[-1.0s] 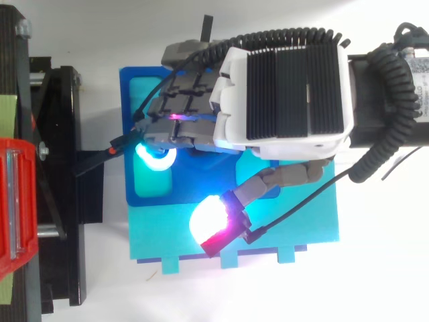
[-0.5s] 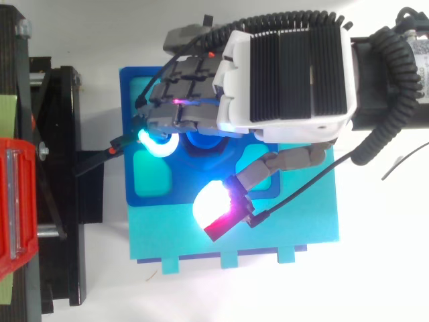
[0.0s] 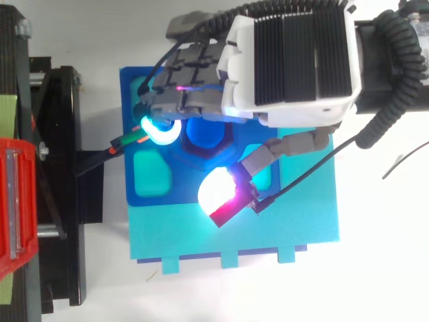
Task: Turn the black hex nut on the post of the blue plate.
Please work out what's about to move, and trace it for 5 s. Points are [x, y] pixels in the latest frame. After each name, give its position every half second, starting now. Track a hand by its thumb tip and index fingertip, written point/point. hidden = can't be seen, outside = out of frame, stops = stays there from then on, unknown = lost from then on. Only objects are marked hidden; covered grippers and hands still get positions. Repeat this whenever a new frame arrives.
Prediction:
five-fingered robot hand: [208, 204]/[160, 134] [215, 180]/[166, 112] [224, 159]/[174, 94] [214, 182]/[161, 111] [204, 204]/[148, 129] [205, 214]/[145, 141] [214, 215]/[148, 151] [219, 208]/[151, 154] [219, 189]/[153, 148] [219, 179]/[155, 140] [221, 176]/[157, 137]

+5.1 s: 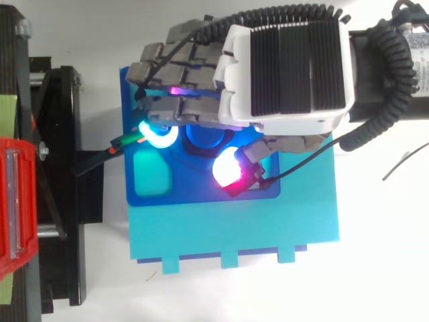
five-fingered robot hand: [222, 176]/[158, 137] [217, 179]/[156, 138] [216, 180]/[156, 138] [219, 195]/[154, 138] [217, 224]/[144, 152] [282, 236]/[187, 141] [389, 231]/[269, 110] [418, 239]/[308, 110] [428, 234]/[325, 101] [428, 224]/[328, 89] [428, 221]/[324, 87]

